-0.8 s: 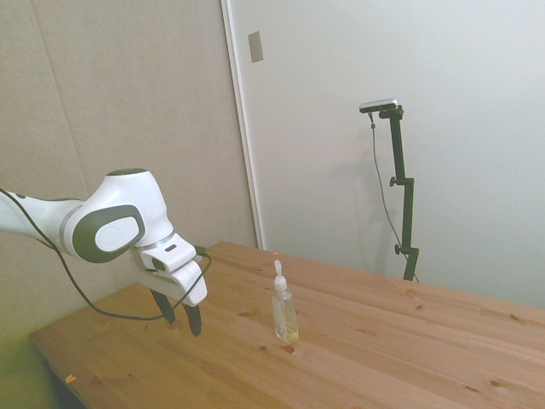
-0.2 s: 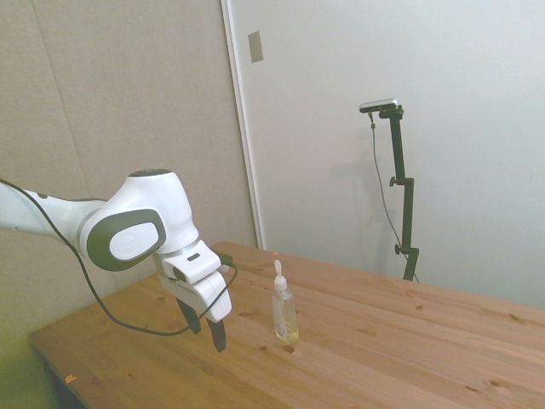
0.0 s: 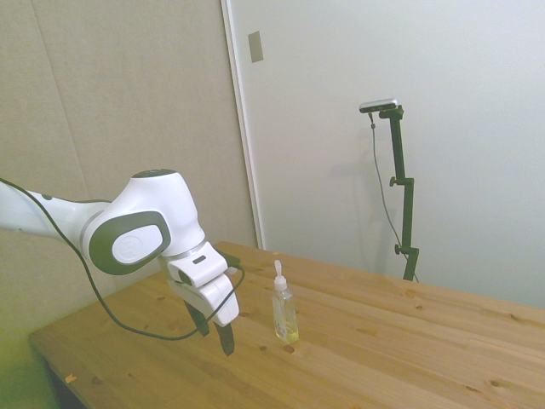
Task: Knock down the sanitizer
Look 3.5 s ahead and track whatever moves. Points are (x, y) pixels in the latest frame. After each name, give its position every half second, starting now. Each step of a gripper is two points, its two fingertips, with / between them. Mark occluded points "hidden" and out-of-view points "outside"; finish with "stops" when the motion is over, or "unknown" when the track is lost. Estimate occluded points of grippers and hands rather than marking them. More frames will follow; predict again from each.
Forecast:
clear sanitizer pump bottle: (284, 308) (284, 308) (284, 308) (297, 310) (313, 313) (329, 315) stops
gripper: (227, 348)/(205, 331) (257, 311)/(236, 299) (264, 298)/(250, 290) (265, 295)/(261, 293) (278, 293)/(278, 293) (310, 290)/(310, 290) (322, 288)/(322, 288) (315, 286)/(315, 286)

